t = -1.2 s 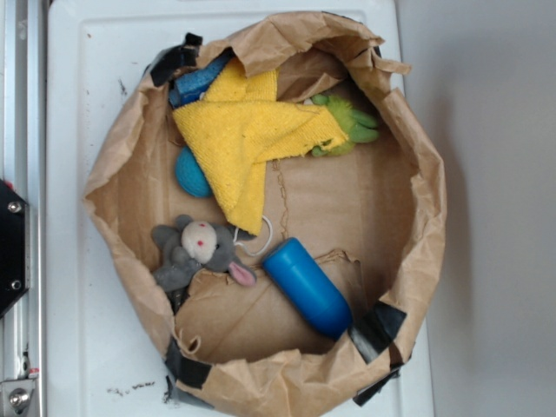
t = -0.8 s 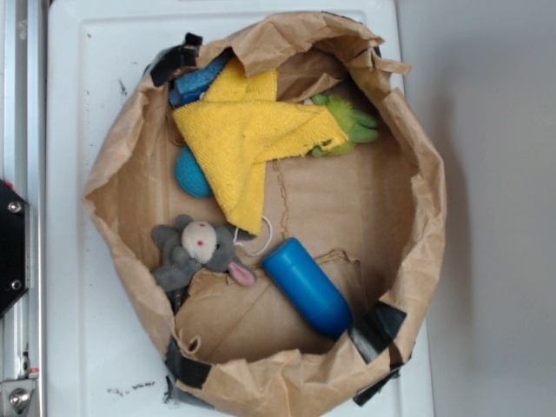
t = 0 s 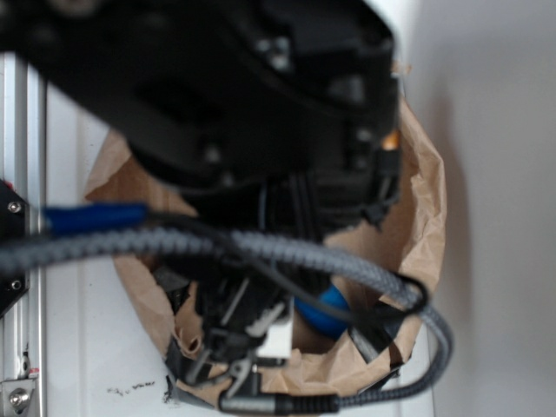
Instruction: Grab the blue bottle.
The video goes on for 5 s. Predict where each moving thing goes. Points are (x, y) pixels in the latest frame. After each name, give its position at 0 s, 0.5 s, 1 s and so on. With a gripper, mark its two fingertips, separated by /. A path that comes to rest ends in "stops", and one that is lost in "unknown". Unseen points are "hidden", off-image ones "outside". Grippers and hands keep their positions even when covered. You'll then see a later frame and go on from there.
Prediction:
blue bottle: (310, 290) (310, 290) (310, 290) (310, 290) (310, 290) (310, 290) (312, 292) (317, 299) (320, 304) (300, 271) (268, 216)
black robot gripper: (291, 178)/(256, 248) (337, 178)/(306, 245) (339, 140)/(311, 203) (329, 142)/(304, 200) (331, 205)/(301, 257) (334, 264)/(298, 311) (337, 268)/(301, 314) (338, 278)/(304, 318) (338, 288)/(304, 320) (319, 254)/(290, 290) (288, 198)/(265, 239)

